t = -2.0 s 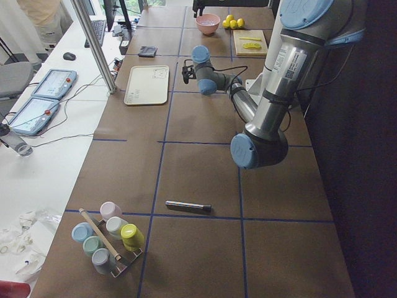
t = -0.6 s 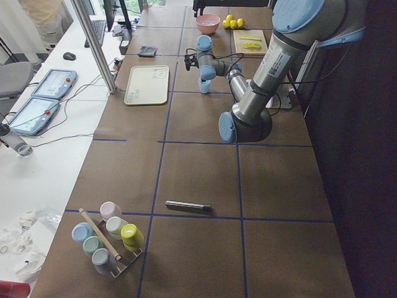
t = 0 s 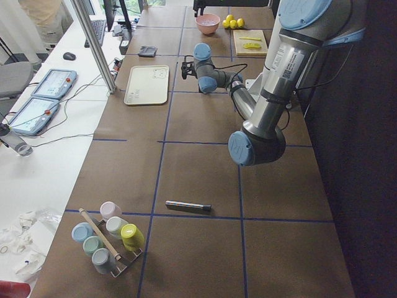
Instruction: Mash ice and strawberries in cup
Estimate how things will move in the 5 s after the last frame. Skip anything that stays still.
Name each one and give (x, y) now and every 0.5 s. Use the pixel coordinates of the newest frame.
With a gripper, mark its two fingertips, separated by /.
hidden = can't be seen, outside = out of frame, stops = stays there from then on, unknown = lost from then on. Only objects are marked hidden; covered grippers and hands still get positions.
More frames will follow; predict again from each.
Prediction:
steel muddler with black tip: (189, 206) (189, 206) (189, 206) (189, 206) (189, 206) (189, 206) (189, 206) (189, 206) (188, 203) (186, 194) (184, 183)
robot's left gripper: (201, 92)/(201, 79) (184, 128)/(188, 113) (167, 180)/(174, 165) (164, 202)/(169, 186) (169, 206)/(173, 189) (173, 209)/(176, 192) (174, 212)/(177, 196) (175, 212)/(178, 197) (176, 212)/(179, 199) (177, 209)/(178, 202) (172, 187)/(173, 182)

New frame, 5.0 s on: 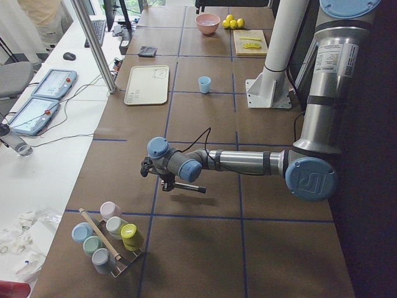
steel muddler with black tip: (184, 186) (186, 144) (189, 108) (194, 90) (198, 71) (202, 56) (202, 59) (203, 62) (203, 66) stops
robot's left gripper: (173, 190)/(174, 185) (173, 141)/(176, 137) (180, 98)/(184, 95) (181, 68)/(185, 66) (192, 54)/(196, 52) (196, 48)/(200, 47) (196, 51)/(199, 50) (198, 55)/(201, 53) (198, 58)/(202, 57) (198, 61)/(201, 60) (198, 64)/(201, 63)

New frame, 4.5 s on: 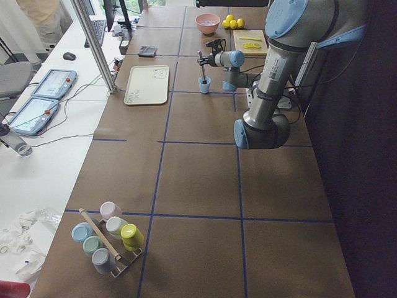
steel muddler with black tip: (202, 70) (202, 66) (203, 63) (203, 60) (194, 67) (184, 79) (175, 106) (169, 133) (180, 155) (189, 171) (195, 178)
robot's left gripper: (198, 61)/(201, 60) (198, 64)/(201, 63) (198, 64)/(202, 62) (198, 53)/(202, 52) (192, 51)/(195, 49) (178, 69)/(181, 69) (160, 91)/(164, 90) (159, 129)/(162, 126) (168, 154)/(171, 150) (179, 174)/(180, 170) (185, 183)/(185, 179)

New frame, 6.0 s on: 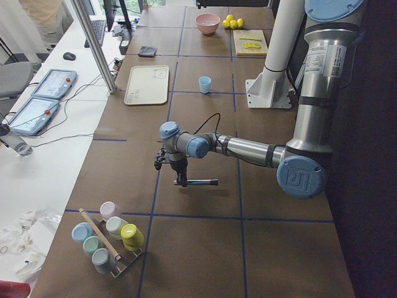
robot's left gripper: (185, 187)/(186, 183) (184, 189)/(184, 184) (181, 191)/(184, 178) (181, 178)/(184, 163) (169, 185)/(176, 168) (173, 190)/(179, 170) (184, 200)/(189, 178) (187, 205)/(191, 183) (189, 207)/(191, 184) (194, 207)/(195, 183) (197, 206)/(197, 183)
robot's right gripper: (199, 10)/(204, 9) (199, 10)/(204, 9) (199, 10)/(204, 9) (198, 9)/(203, 8) (197, 7)/(201, 5) (200, 6)/(201, 2) (201, 4)/outside (200, 4)/outside (201, 4)/outside (201, 5)/(202, 1) (199, 7)/(200, 3)

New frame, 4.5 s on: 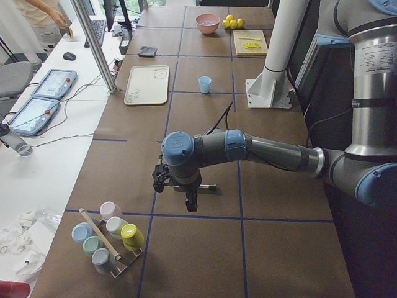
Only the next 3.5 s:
robot's left gripper: (195, 207)/(195, 183) (197, 207)/(197, 183) (198, 222)/(199, 198) (200, 217)/(201, 193) (201, 219)/(202, 195) (201, 220)/(202, 196) (198, 219)/(200, 195) (196, 216)/(200, 193)

